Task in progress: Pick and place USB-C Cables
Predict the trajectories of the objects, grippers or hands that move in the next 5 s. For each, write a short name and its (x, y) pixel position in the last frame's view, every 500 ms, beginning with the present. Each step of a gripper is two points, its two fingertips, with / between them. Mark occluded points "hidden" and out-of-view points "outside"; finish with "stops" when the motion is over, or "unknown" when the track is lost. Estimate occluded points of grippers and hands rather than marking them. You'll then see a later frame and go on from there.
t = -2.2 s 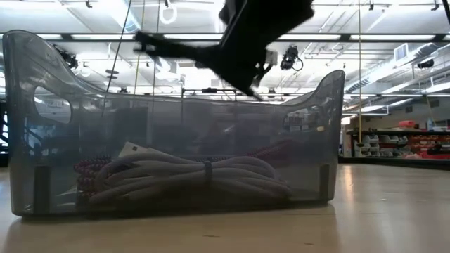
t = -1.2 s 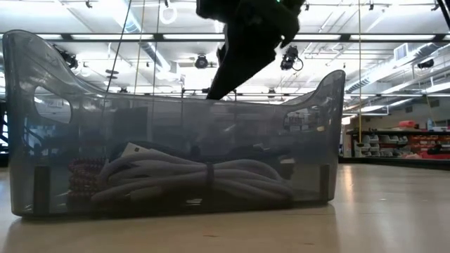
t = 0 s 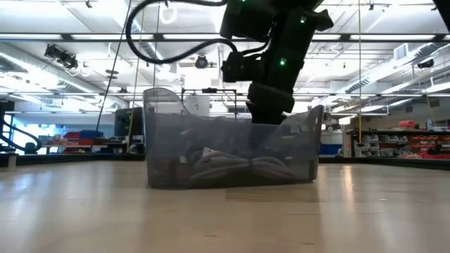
translucent grey plastic bin: (233, 147) (243, 147) (245, 147) (249, 146) (253, 146) (253, 146) (253, 146) (249, 146) (241, 147) (233, 148) (237, 148)
white bundled USB cable: (243, 167) (255, 166) (254, 165) (263, 167) (271, 168) (271, 168) (271, 168) (263, 167) (244, 165) (224, 162) (228, 162)
red braided USB cable: (219, 169) (235, 167) (235, 166) (241, 168) (247, 169) (247, 169) (247, 169) (242, 168) (229, 166) (217, 164) (222, 164)
robot's right gripper: (250, 148)/(252, 143) (263, 152)/(266, 148) (272, 152)/(274, 150) (274, 137)/(276, 136) (253, 105)/(248, 103) (254, 103)/(247, 102) (253, 125)/(246, 122) (249, 132)/(245, 130) (244, 130)/(244, 130) (253, 135)/(253, 135) (261, 139)/(261, 139)

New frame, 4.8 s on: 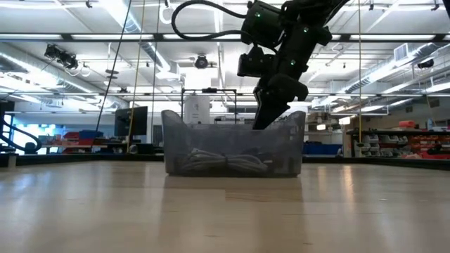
translucent grey plastic bin: (233, 148) (243, 148) (244, 148) (245, 148) stops
white bundled USB cable: (224, 162) (234, 162) (236, 162) stops
red braided USB cable: (218, 164) (229, 164) (230, 164) stops
robot's left gripper: outside outside outside outside outside outside outside outside outside (191, 7)/(191, 7) outside
robot's right gripper: (255, 137)/(255, 137) (266, 141)/(266, 141) (266, 142)/(266, 142) (265, 142)/(265, 141) (265, 142)/(264, 142) (269, 147)/(267, 146) (265, 138)/(262, 134) (270, 86)/(268, 88) (315, 54)/(314, 55) (331, 46)/(331, 46) (360, 42)/(360, 42)

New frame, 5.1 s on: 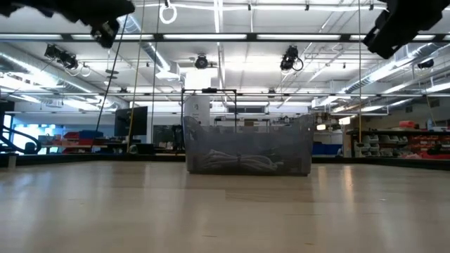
robot's left gripper: (134, 4)/(134, 4) (113, 16)/(113, 15) (116, 23)/(115, 23) (112, 26)/(112, 26) (101, 12)/(101, 12) (107, 18)/(107, 18) outside outside (108, 20)/(108, 20) (105, 21)/(105, 21) (110, 25)/(110, 25)
robot's right gripper: (370, 47)/(370, 47) (377, 43)/(377, 43) (383, 64)/(383, 64) (385, 68)/(385, 68) (383, 64)/(383, 64) (384, 60)/(384, 60) (382, 62)/(381, 62) (378, 57)/(378, 57) (370, 56)/(369, 56) (369, 52)/(369, 52) (369, 43)/(369, 43)

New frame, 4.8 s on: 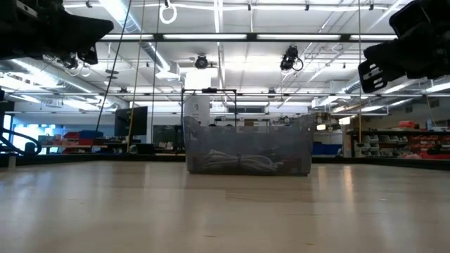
robot's right gripper: (365, 52)/(364, 53) (375, 43)/(375, 43) (383, 48)/(383, 48) (377, 52)/(377, 52) stops

